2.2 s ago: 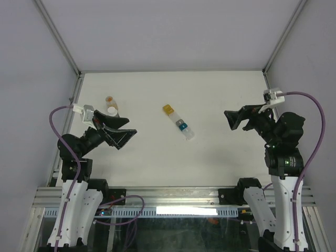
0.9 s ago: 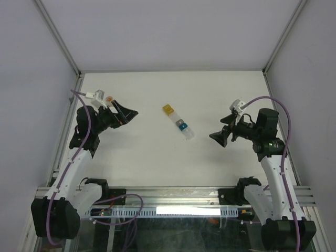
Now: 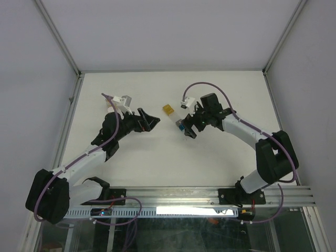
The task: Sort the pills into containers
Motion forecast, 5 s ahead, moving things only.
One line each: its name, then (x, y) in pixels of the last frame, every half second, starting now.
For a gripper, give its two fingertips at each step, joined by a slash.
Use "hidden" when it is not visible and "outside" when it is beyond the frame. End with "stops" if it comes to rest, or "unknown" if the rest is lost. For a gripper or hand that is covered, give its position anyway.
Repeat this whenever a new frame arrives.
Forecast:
multicolored pill organizer strip: (178, 122) (178, 122) (180, 127) (186, 143) (190, 153) stops
robot's left gripper: (147, 118)/(159, 118) (141, 128)/(153, 129) (141, 129)/(152, 131) (152, 135)/(160, 143) (169, 144)/(174, 162) (180, 139)/(182, 159) (184, 144)/(183, 161) (186, 148)/(186, 159) stops
robot's right gripper: (185, 134)/(194, 121) (179, 132)/(187, 122) (182, 131)/(186, 126) (196, 151)/(197, 145) (203, 162)/(202, 146) (211, 164)/(209, 146) (210, 164)/(209, 146) (210, 163)/(209, 146) (210, 162)/(209, 149) (210, 159)/(209, 152) (210, 158)/(210, 151)

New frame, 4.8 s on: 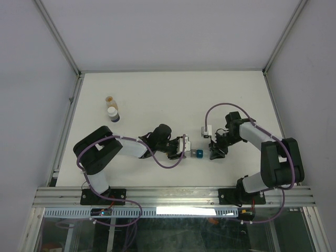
multicolored pill organizer strip: (191, 153) (191, 153) (191, 153) (191, 153) (190, 152) (184, 147) (183, 146) (183, 146) (180, 147) (175, 147) (175, 147)
robot's left gripper: (187, 150)/(186, 157) (187, 150)/(186, 157) (187, 150)/(186, 157) (187, 150)/(186, 157) (187, 149)/(187, 157) (180, 143)/(180, 150) (175, 134)/(179, 149) (163, 135)/(172, 146) (157, 133)/(168, 141) (151, 129)/(163, 134) (125, 99)/(139, 97)
robot's right gripper: (210, 158)/(210, 152) (211, 153)/(213, 142) (211, 149)/(215, 139) (213, 145)/(218, 137) (213, 144)/(219, 133) (213, 144)/(219, 133) (213, 144)/(219, 132) (214, 142)/(214, 142) (204, 145)/(204, 145) (206, 138)/(206, 138) (200, 125)/(205, 108)

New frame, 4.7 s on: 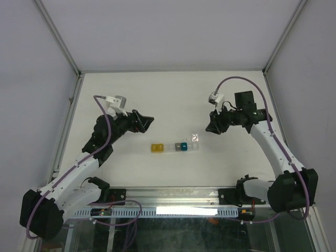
white pill bottle with blue label: (113, 114) (113, 114) (113, 114) (113, 114) (117, 114) (150, 123) (184, 132) (200, 133) (201, 134) stops
robot's left gripper: (141, 115)/(153, 117) (115, 98)/(132, 94) (105, 107)/(121, 102) (107, 112)/(118, 109) (110, 112)/(116, 111) (138, 113)/(144, 112) (178, 126)/(182, 128) (191, 130)/(195, 132) (193, 130)/(197, 132) (195, 132)/(199, 134) (192, 132)/(198, 136)
robot's right gripper: (206, 130)/(209, 126) (199, 132)/(203, 118) (199, 133)/(203, 119) (199, 133)/(202, 119) (199, 133)/(202, 119) (200, 141)/(202, 123) (201, 148)/(201, 127) (196, 145)/(197, 126) (194, 143)/(196, 127) (194, 142)/(195, 129) (194, 143)/(195, 132)

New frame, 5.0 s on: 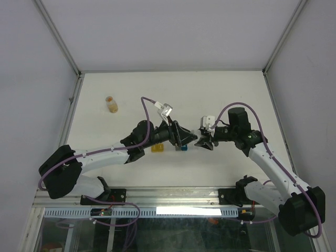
white pill bottle with blue label: (202, 135) (205, 142) (206, 145) stops
robot's left gripper: (191, 132)/(197, 136) (178, 130)/(185, 150) (190, 136)/(191, 155) (195, 139)/(195, 155) (197, 141)/(197, 153) (198, 143)/(198, 149) (196, 144)/(200, 148) (192, 140)/(202, 149) (186, 140)/(193, 162) (196, 137)/(199, 155) (196, 139)/(198, 152)
robot's right gripper: (194, 144)/(195, 133) (196, 150)/(195, 140) (197, 154)/(195, 143) stops

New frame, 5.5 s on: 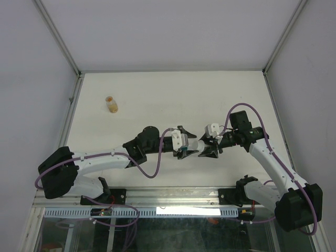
robot's left gripper: (197, 137)/(199, 150) (198, 142)/(199, 149) (197, 143)/(201, 146) (191, 139)/(202, 148) (184, 141)/(190, 162) (192, 132)/(196, 152) (196, 133)/(199, 148) (198, 139)/(199, 147) (198, 139)/(201, 145) (196, 136)/(207, 144) (182, 131)/(193, 149)

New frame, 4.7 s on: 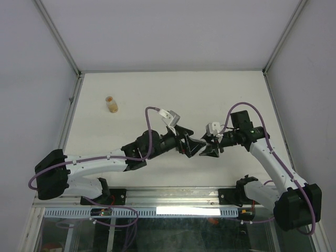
robot's left gripper: (193, 132)/(206, 143) (185, 132)/(193, 154) (194, 131)/(198, 149) (198, 133)/(200, 149) (199, 132)/(200, 148) (198, 135)/(199, 150) (200, 139)/(200, 148) (200, 141)/(201, 147) (199, 141)/(203, 144) (197, 141)/(202, 142) (196, 140)/(200, 140)

